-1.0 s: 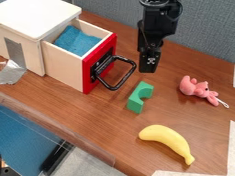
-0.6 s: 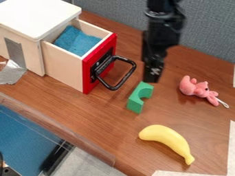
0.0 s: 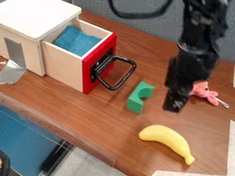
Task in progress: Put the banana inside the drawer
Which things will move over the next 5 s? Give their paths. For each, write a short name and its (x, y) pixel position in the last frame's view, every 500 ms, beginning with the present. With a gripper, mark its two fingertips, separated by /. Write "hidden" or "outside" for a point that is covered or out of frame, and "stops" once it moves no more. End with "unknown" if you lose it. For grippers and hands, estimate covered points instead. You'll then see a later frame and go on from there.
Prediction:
yellow toy banana: (169, 140) (169, 140) (169, 140) (168, 141) (163, 130) (149, 99) (123, 58) (101, 26) (90, 27) (84, 29) (81, 31)
black robot gripper: (171, 110)/(173, 90) (163, 137)/(168, 115) (156, 148)/(163, 125) (154, 148)/(159, 130) (149, 136)/(153, 123) (136, 108)/(139, 95) (113, 71)/(113, 58) (92, 40)/(91, 28) (81, 39)/(81, 28) (76, 40)/(75, 29) (73, 42)/(73, 31)

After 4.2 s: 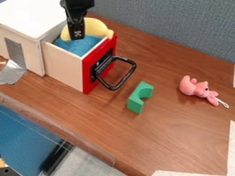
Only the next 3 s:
yellow toy banana: (86, 28) (83, 30) (80, 32) (77, 34) (78, 36) (81, 42) (84, 46)
black robot gripper: (77, 39)/(76, 27) (75, 41)/(74, 29) (72, 43)/(72, 32) (70, 45)/(70, 34) (70, 47)/(67, 35) (71, 50)/(64, 36) (73, 51)/(64, 35)

